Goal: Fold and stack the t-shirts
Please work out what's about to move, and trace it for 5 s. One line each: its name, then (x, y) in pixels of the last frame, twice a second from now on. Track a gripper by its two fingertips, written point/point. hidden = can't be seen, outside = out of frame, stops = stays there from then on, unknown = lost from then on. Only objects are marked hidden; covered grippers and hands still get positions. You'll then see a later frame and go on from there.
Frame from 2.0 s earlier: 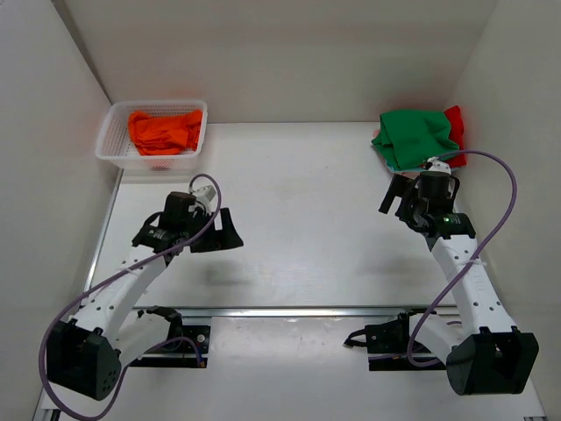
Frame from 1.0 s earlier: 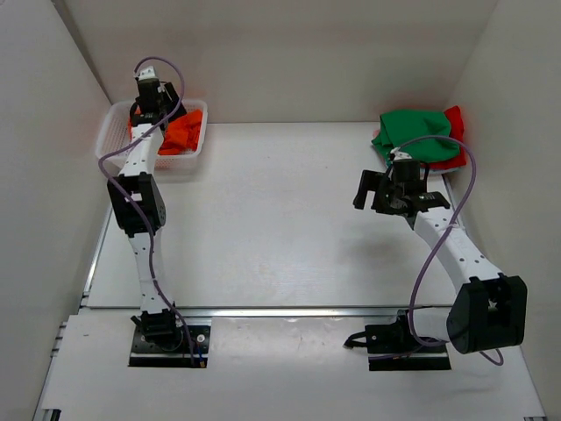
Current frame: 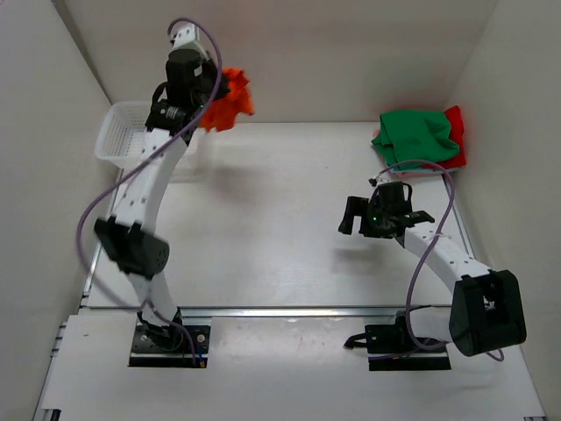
orange t-shirt: (224, 100) (268, 191) (280, 231) (270, 239) (269, 239) (271, 236) (296, 196) (300, 203) (260, 226) stops
robot's left gripper: (226, 76)/(226, 76) (250, 172)/(250, 172) (251, 226)/(251, 226) (240, 234)/(245, 231) (230, 256)/(238, 253) (242, 262)/(242, 262) (203, 172)/(203, 172) (193, 176)/(193, 176) (184, 199)/(195, 193) (231, 229)/(244, 223) (248, 229)/(253, 226)
robot's right gripper: (340, 228)/(369, 232) (355, 220)/(384, 225) (331, 231)/(357, 233) (294, 227)/(318, 222) (287, 228)/(304, 223) (293, 224)/(295, 224) (371, 157)/(373, 157) (349, 173)/(352, 173) (349, 210)/(363, 211) (311, 263)/(324, 265) (291, 252)/(307, 255)

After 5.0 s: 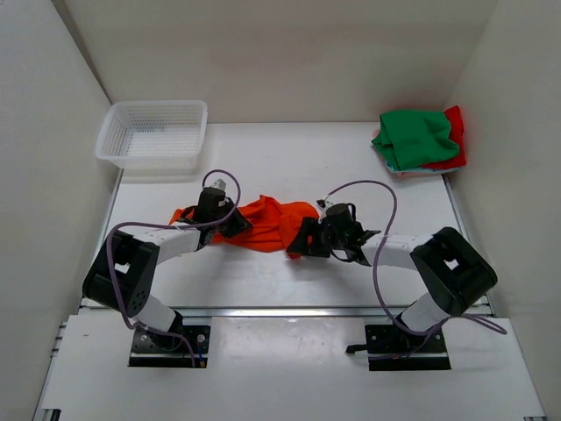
orange t-shirt: (260, 226) (253, 208) (274, 182) (295, 177) (289, 167) (283, 156) (288, 205) (290, 223) (289, 217) stops
robot's left gripper: (252, 225)/(252, 225) (235, 168)/(235, 168) (175, 113)/(175, 113) (171, 117)/(171, 117) (196, 76)/(196, 76) (204, 184)/(204, 184) (207, 240)/(207, 240) (209, 243)/(209, 243) (210, 242)/(210, 242) stops
robot's right gripper: (288, 250)/(301, 252) (311, 220)/(312, 220) (406, 139)/(408, 139) (411, 135)/(414, 135) (386, 87)/(389, 87) (371, 190)/(373, 190) (359, 255)/(375, 259) (357, 265)/(377, 271) (362, 210)/(364, 210) (363, 211)/(376, 214) (362, 225)/(384, 233)

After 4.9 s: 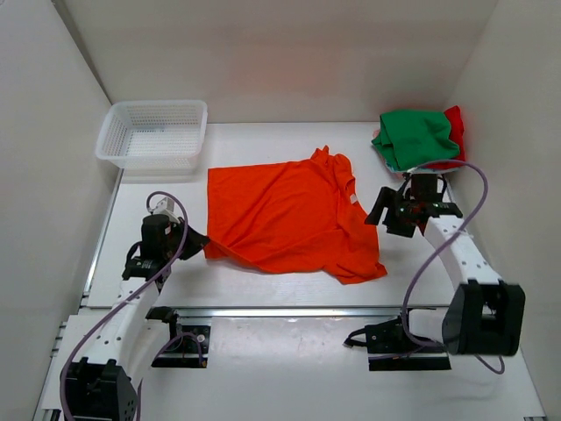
orange t-shirt: (290, 216) (290, 216) (285, 186) (285, 189) (287, 185) (293, 174) (324, 176) (293, 190) (291, 144) (297, 169) (291, 210)
robot's left gripper: (207, 238)/(207, 238) (207, 236)/(207, 236) (194, 217)/(194, 217) (198, 224)/(198, 224) (199, 224)/(199, 224) (195, 177)/(195, 177) (174, 101)/(174, 101) (190, 102)/(190, 102) (177, 78)/(177, 78) (204, 219)/(204, 219) (199, 239)/(199, 239)
robot's right gripper: (366, 222)/(387, 230) (358, 228)/(360, 228) (371, 173)/(382, 175) (349, 233)/(362, 236) (334, 217)/(337, 218) (358, 170)/(360, 170) (442, 96)/(445, 95) (387, 102)/(389, 102) (422, 71)/(424, 71) (376, 231)/(378, 231) (369, 256)/(371, 257)

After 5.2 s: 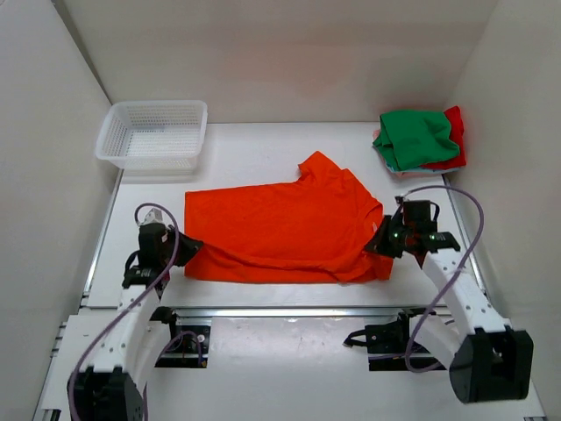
orange t-shirt: (289, 227) (300, 126) (294, 151) (293, 186) (293, 188) (292, 189) (292, 192) (292, 188) (292, 186) (292, 186) (293, 203)
robot's left gripper: (201, 243)/(201, 243) (195, 79)/(195, 79) (208, 182)/(208, 182) (207, 227)/(207, 227) (201, 234)/(201, 234) (198, 231)/(198, 231) (201, 245)/(201, 245) (200, 219)/(200, 219) (196, 208)/(203, 201) (223, 207)/(223, 207) (227, 227)/(227, 227)
robot's right gripper: (366, 247)/(368, 248) (403, 55)/(405, 55) (374, 173)/(376, 173) (365, 225)/(366, 226) (368, 215)/(370, 215) (371, 225)/(373, 226) (364, 230)/(366, 231) (363, 193)/(365, 193) (357, 174)/(372, 178) (352, 187)/(355, 188) (346, 236)/(350, 236)

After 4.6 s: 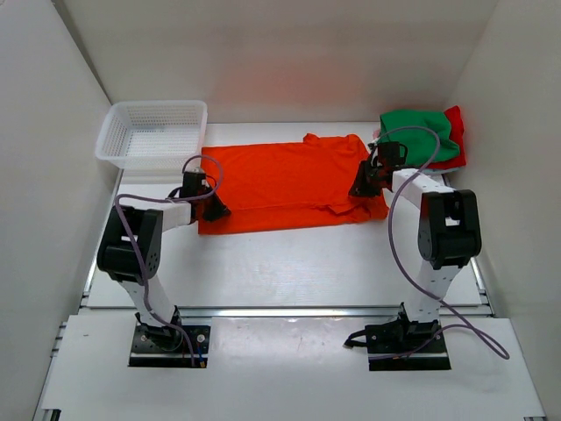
orange t-shirt: (292, 186) (293, 209) (294, 231) (294, 232) (294, 232) (294, 232) (294, 232) (294, 232) (294, 233) (294, 239) (294, 246)
robot's left gripper: (227, 212)/(228, 212) (226, 238)/(226, 238) (208, 222)/(212, 221) (193, 208)/(201, 203) (192, 193)/(203, 187) (204, 186)/(206, 185) (208, 187)/(208, 187) (209, 189)/(209, 189) (200, 179)/(200, 179) (198, 196)/(198, 196) (195, 213)/(195, 213)
robot's right gripper: (349, 193)/(353, 194) (347, 247)/(350, 248) (352, 230)/(361, 232) (363, 182)/(374, 186) (364, 174)/(384, 181) (363, 177)/(383, 185) (359, 171)/(372, 177) (357, 178)/(358, 179) (362, 174)/(364, 175) (371, 190)/(372, 190) (375, 214)/(377, 214)

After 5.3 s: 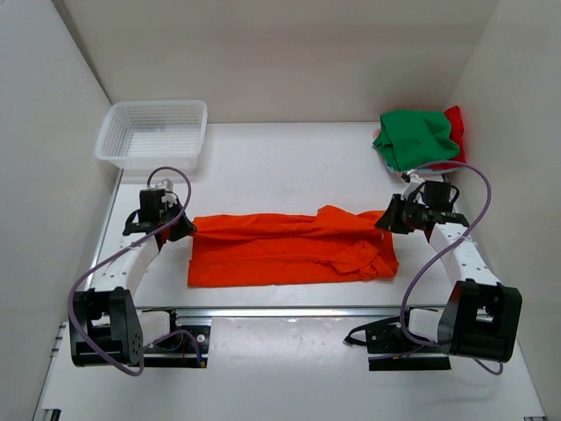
orange t-shirt: (294, 248) (294, 251) (294, 253) (294, 253) (291, 245) (282, 219) (279, 212) (279, 213) (283, 216) (292, 218) (299, 217)
robot's left gripper: (194, 228)/(194, 228) (195, 242)/(195, 242) (193, 248)/(198, 246) (195, 236)/(204, 232) (227, 249)/(233, 247) (250, 261)/(252, 261) (242, 229)/(245, 228) (229, 259)/(233, 258) (238, 269)/(239, 269) (251, 291)/(251, 291) (256, 285)/(262, 285)
robot's right gripper: (376, 224)/(378, 225) (379, 242)/(381, 242) (383, 250)/(385, 250) (367, 249)/(384, 254) (356, 263)/(369, 268) (327, 162)/(339, 165) (317, 173)/(336, 175) (283, 245)/(289, 245) (283, 264)/(285, 264) (315, 262)/(316, 262) (321, 279)/(338, 279)

